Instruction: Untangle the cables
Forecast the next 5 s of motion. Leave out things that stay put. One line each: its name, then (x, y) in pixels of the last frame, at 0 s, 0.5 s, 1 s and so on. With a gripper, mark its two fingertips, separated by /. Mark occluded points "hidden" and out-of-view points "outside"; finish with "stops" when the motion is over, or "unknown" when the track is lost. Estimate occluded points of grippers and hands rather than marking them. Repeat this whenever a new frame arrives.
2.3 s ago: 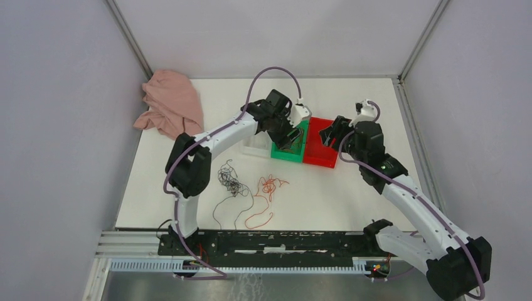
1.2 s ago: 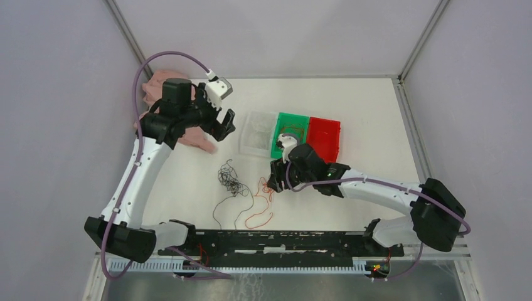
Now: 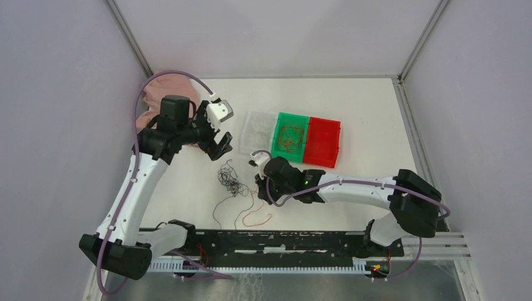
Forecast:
long orange cable: (260, 202) (250, 195) (246, 194) (247, 189) (248, 171) (250, 163) (241, 147) (234, 141) stops
short orange cable: hidden (247, 192) (249, 195) (249, 192) (250, 176) (255, 176) (250, 153) (247, 169) (244, 168) (242, 161) (242, 163)
robot's left gripper: (218, 127)/(232, 148) (234, 146)/(239, 170) (251, 158)/(251, 175) (254, 165)/(254, 165) (254, 143)/(254, 143) (258, 139)/(258, 139) (252, 117)/(252, 117) (238, 92)/(238, 92) stops
robot's right gripper: (259, 195)/(259, 195) (253, 168)/(253, 168) (250, 170)/(250, 170) (252, 167)/(253, 165) (264, 149)/(277, 139) (238, 161)/(249, 151) (241, 169)/(249, 163) (261, 186)/(269, 181) (258, 164)/(267, 155) (253, 164)/(260, 154) (247, 165)/(254, 156)

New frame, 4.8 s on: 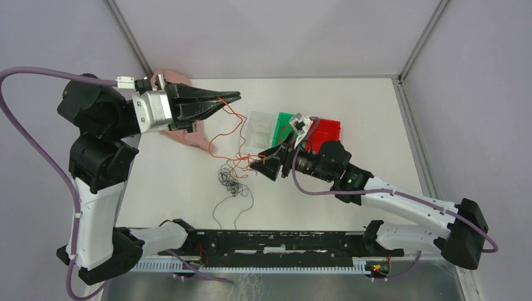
long orange cable: (231, 139) (232, 137) (231, 137) (229, 137) (227, 124) (220, 102) (220, 114) (223, 117) (225, 106) (232, 99) (250, 102)
short orange cable: (244, 164) (239, 161) (238, 162) (246, 165) (254, 166) (254, 161) (263, 170) (259, 181) (254, 194) (260, 204) (265, 205)
robot's left gripper: (240, 94)/(240, 94) (243, 95)/(243, 95) (245, 92)/(245, 92) (240, 89)/(240, 89) (236, 79)/(236, 79) (197, 27)/(197, 27) (218, 56)/(218, 56) (222, 59)/(222, 59) (225, 49)/(225, 49) (203, 35)/(203, 35) (230, 45)/(230, 45)
robot's right gripper: (250, 164)/(257, 155) (245, 156)/(253, 148) (238, 154)/(242, 151) (248, 157)/(248, 157) (265, 168)/(265, 168) (277, 186)/(284, 182) (244, 150)/(257, 133) (226, 152)/(230, 145) (227, 162)/(229, 160) (243, 177)/(245, 176) (264, 165)/(274, 160)

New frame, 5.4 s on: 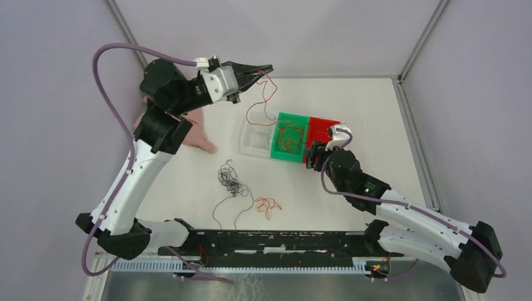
long orange cable: (263, 104) (286, 108) (292, 120) (291, 135) (290, 139) (288, 139) (287, 139) (286, 138) (285, 137) (285, 137) (288, 141)
robot's left gripper: (273, 67)/(273, 67) (297, 72)/(297, 72) (301, 81)/(301, 81) (288, 121)/(288, 121) (286, 122)/(286, 122) (296, 125)/(298, 128) (293, 117)/(305, 133) (252, 85)/(268, 95) (258, 112)/(269, 115) (262, 112)/(270, 115) (283, 121)/(283, 121)
robot's right gripper: (306, 149)/(320, 147) (326, 146)/(341, 146) (329, 147)/(344, 147) (327, 148)/(341, 149) (318, 144)/(330, 145) (310, 138)/(323, 140) (314, 136)/(326, 139) (311, 137)/(324, 139) stops

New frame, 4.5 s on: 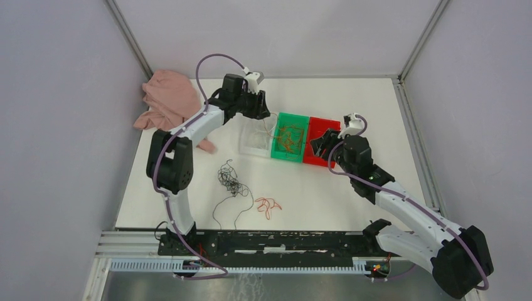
long orange cable: (285, 137) (288, 141) (292, 145) (292, 146) (292, 147) (292, 145) (291, 143) (290, 141) (289, 139) stops
robot's left gripper: (263, 112)/(270, 115) (284, 122)/(284, 122) (298, 128)/(298, 128) (289, 120)/(289, 120) (298, 133)/(298, 134) (287, 113)/(300, 124) (256, 97)/(271, 108) (221, 105)/(238, 115) (218, 113)/(235, 123) (211, 112)/(228, 123) (206, 111)/(224, 121)
robot's right gripper: (312, 141)/(322, 142) (312, 142)/(322, 143) (314, 141)/(325, 142) (315, 143)/(325, 144) (315, 143)/(325, 145) (310, 148)/(321, 149) (299, 161)/(309, 161) (297, 170)/(297, 169) (289, 135)/(289, 135) (293, 141)/(293, 140) (289, 138)/(301, 135)

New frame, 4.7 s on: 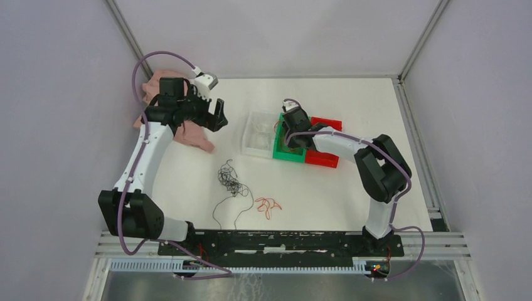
long orange cable: (287, 136) (289, 138) (291, 140) hidden hidden (292, 139) (292, 139) (292, 139) (293, 139) (298, 141) (298, 141)
short orange cable: (268, 206) (268, 206) (268, 206) (268, 206) (267, 206) (266, 204) (278, 165) (290, 134) (292, 141) (298, 141) (298, 141)
robot's left gripper: (209, 112)/(227, 122) (203, 111)/(221, 120) (199, 110)/(217, 119) (198, 111)/(216, 119) (199, 114)/(216, 124) (199, 118)/(216, 127) (199, 119)/(216, 128) (199, 121)/(216, 131) (201, 129)/(217, 140) (201, 136)/(217, 147) (199, 141)/(215, 153)
robot's right gripper: (290, 142)/(296, 140) (287, 127)/(300, 124) (279, 131)/(290, 127) (283, 135)/(296, 130) (264, 196)/(276, 183) (268, 209)/(268, 208) (283, 145)/(283, 145) (294, 116)/(294, 116) (296, 138)/(296, 138) (290, 132)/(310, 126) (290, 117)/(314, 114)

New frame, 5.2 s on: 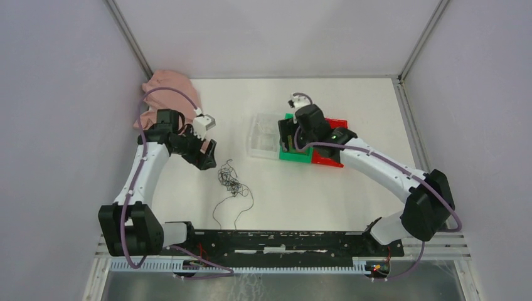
black tangled cable: (233, 188) (233, 188) (233, 188) (235, 181) (238, 173) (240, 166) (239, 162) (238, 158) (238, 145) (239, 148) (238, 156)
robot's left gripper: (201, 154)/(215, 165) (213, 165)/(221, 172) (221, 167)/(221, 167) (230, 142)/(230, 142) (233, 137)/(233, 137) (232, 144)/(232, 144) (233, 142)/(233, 142) (231, 135)/(231, 135) (227, 120)/(227, 120) (225, 124)/(225, 124) (228, 132)/(228, 132)
robot's right gripper: (281, 142)/(301, 136) (276, 164)/(290, 158) (276, 166)/(288, 162) (260, 163)/(280, 153) (248, 159)/(264, 143) (237, 160)/(249, 145) (229, 160)/(242, 147) (249, 176)/(261, 167) (268, 184)/(279, 177) (269, 170)/(285, 159) (234, 149)/(246, 133)

